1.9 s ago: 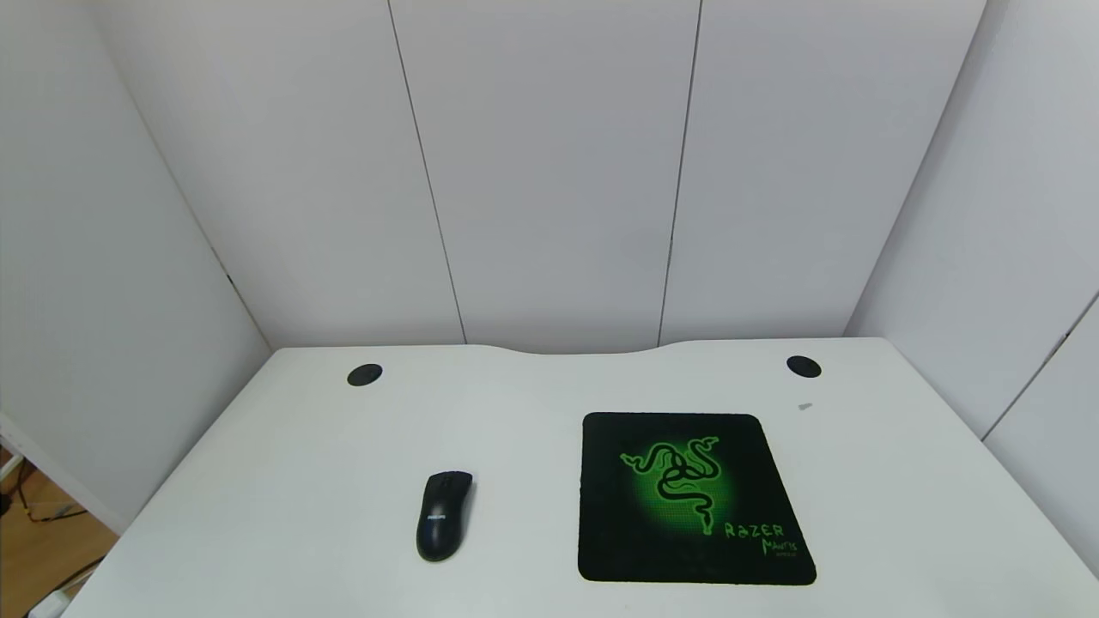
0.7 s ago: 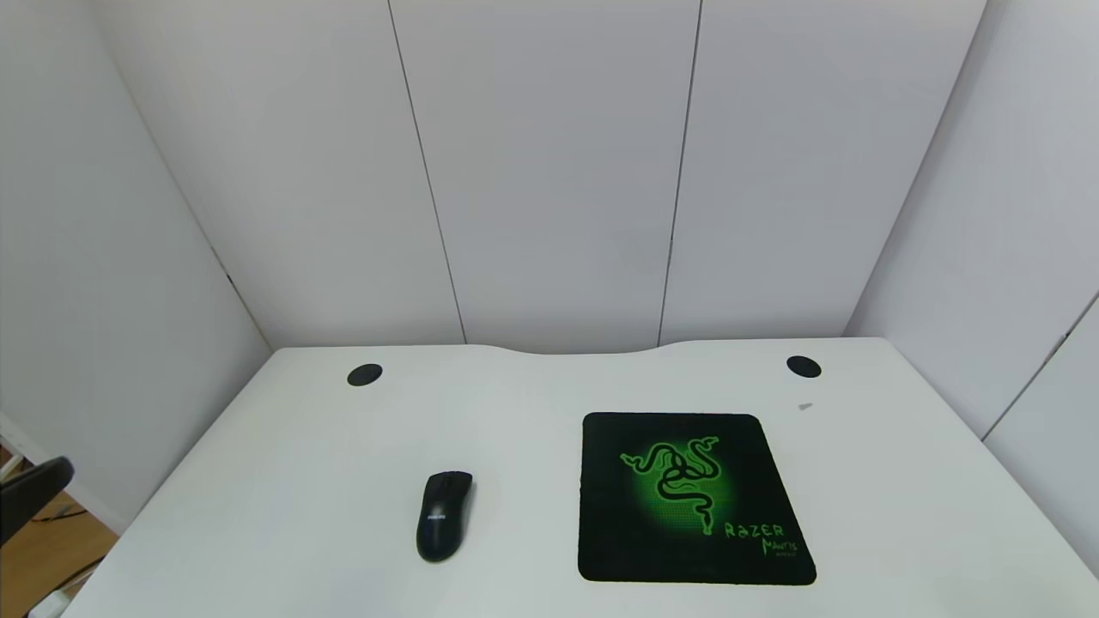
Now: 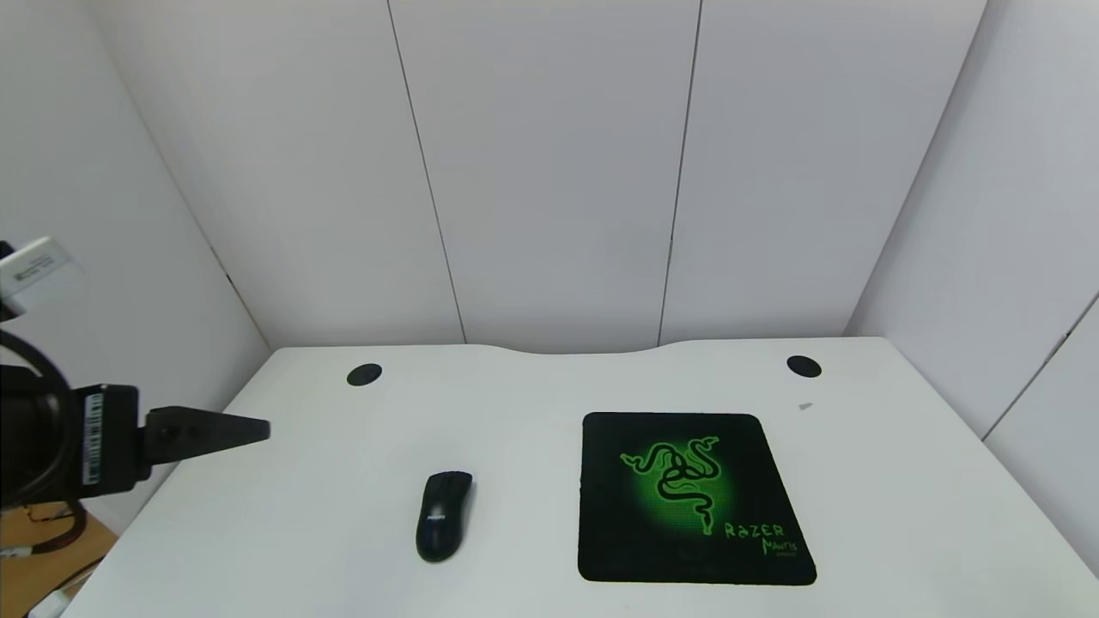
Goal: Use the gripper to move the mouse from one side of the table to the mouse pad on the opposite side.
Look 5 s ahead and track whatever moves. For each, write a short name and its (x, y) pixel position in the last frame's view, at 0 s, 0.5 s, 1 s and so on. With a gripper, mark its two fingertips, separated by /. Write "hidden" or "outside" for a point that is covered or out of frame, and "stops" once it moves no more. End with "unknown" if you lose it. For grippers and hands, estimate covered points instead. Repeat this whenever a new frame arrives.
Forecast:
black computer mouse: (443, 515) (443, 515) (443, 515) (443, 515) (443, 515) (443, 515) (443, 514) (441, 510) (438, 506) (453, 492) (498, 472)
black robot gripper: (270, 429)/(258, 427) (358, 442)/(308, 439) (437, 456)/(355, 451) (458, 476)/(377, 472) (475, 495)/(395, 492) (478, 508)/(401, 506) (471, 512)/(411, 509) (465, 508)/(419, 504) (462, 501)/(414, 499) (477, 484)/(428, 483) (522, 463)/(473, 461)

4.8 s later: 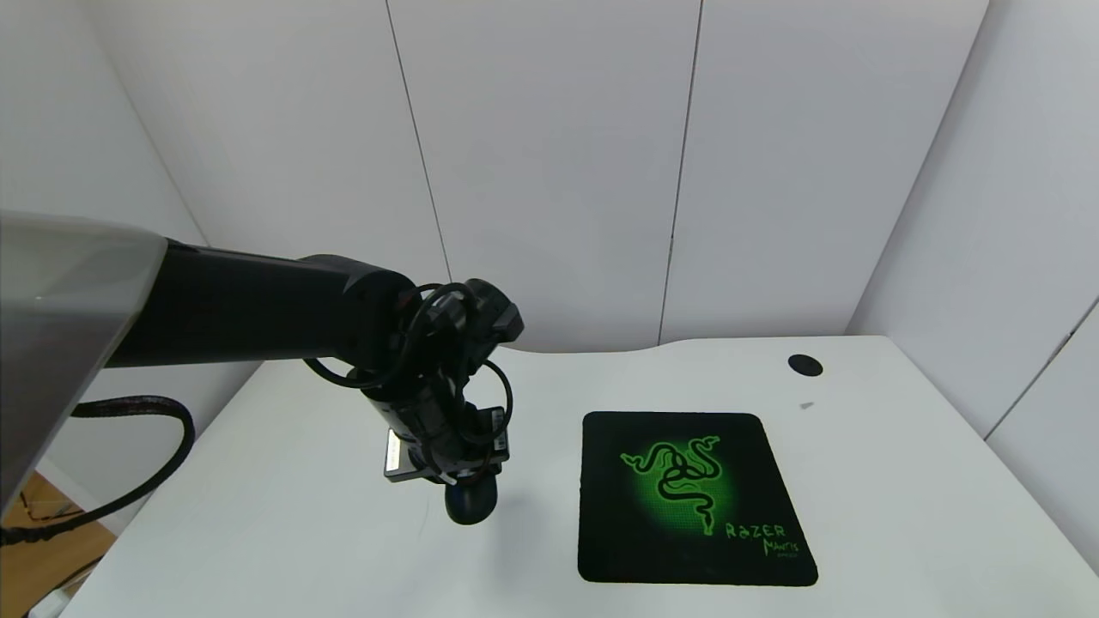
black computer mouse: (474, 475) (534, 466) (594, 457) (619, 485) (628, 505) stops
black robot gripper: (498, 467)/(448, 465) (558, 457)/(509, 456) (618, 446)/(570, 446) (642, 474)/(595, 474) (651, 494)/(604, 494) (648, 502)/(603, 502) (646, 503)/(602, 503) (647, 501)/(600, 501) (653, 500)/(593, 501) (660, 495)/(583, 497) (645, 471)/(564, 476)

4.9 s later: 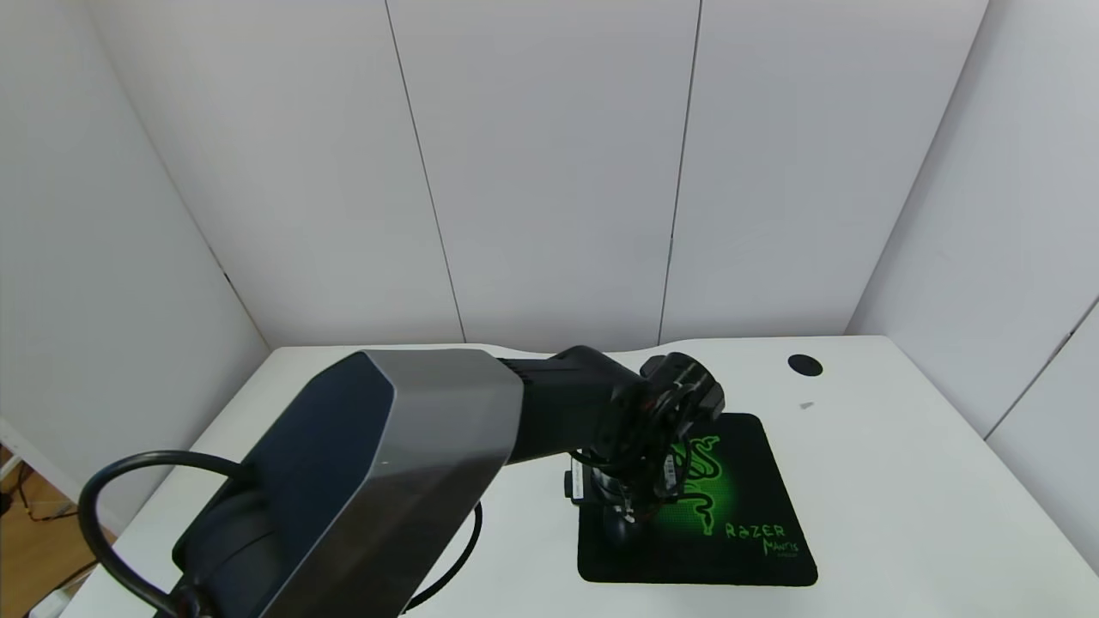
black robot gripper: (658, 482)/(577, 486) (561, 401)/(478, 413) (466, 324)/(379, 343) (383, 287)/(291, 299) (290, 267)/(197, 276) (211, 258)/(120, 268) outside outside outside outside outside

